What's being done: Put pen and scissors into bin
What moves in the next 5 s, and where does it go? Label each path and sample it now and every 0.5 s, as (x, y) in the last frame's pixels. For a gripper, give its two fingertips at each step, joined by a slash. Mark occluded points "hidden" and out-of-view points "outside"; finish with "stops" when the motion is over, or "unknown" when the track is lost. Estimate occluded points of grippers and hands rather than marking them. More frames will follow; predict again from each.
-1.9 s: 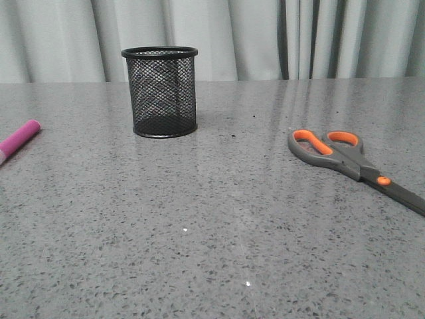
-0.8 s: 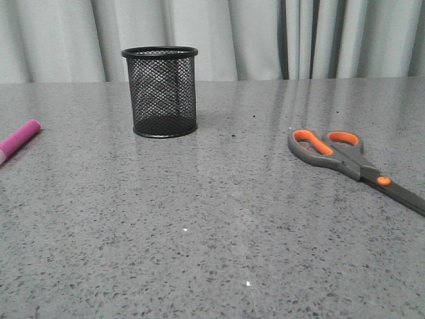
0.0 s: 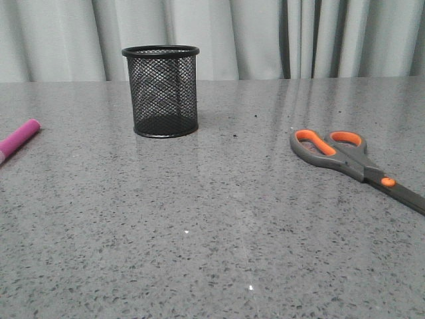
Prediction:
pink pen: (15, 142) (15, 142) (15, 142) (15, 142) (13, 140) (83, 40) (156, 0) (151, 53) (161, 77) stops
left gripper: outside outside outside (19, 129)/(0, 126) (22, 143)/(6, 138) outside outside (158, 12)/(131, 15) outside outside outside
right gripper: outside outside outside outside outside outside outside outside outside (361, 110)/(417, 106) (344, 151)/(401, 144)

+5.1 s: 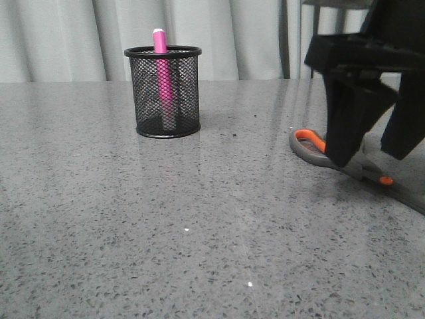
pink pen: (164, 79) (164, 79) (164, 79) (164, 79) (167, 79) (174, 80) (179, 82) (189, 80) stops
grey and orange scissors: (352, 163) (352, 163) (299, 61) hidden (166, 3) (158, 16) (157, 39) (161, 45) (167, 50) stops
black mesh bin: (165, 92) (165, 92) (165, 92) (165, 92) (165, 92) (166, 91) (171, 88) (178, 90) (182, 92) stops
right gripper: (339, 164)/(395, 157) (339, 176)/(372, 167) (287, 70)/(307, 62) outside outside (152, 10)/(165, 9) (149, 35)/(163, 32) (143, 33)/(167, 35) (152, 13)/(182, 15) outside outside

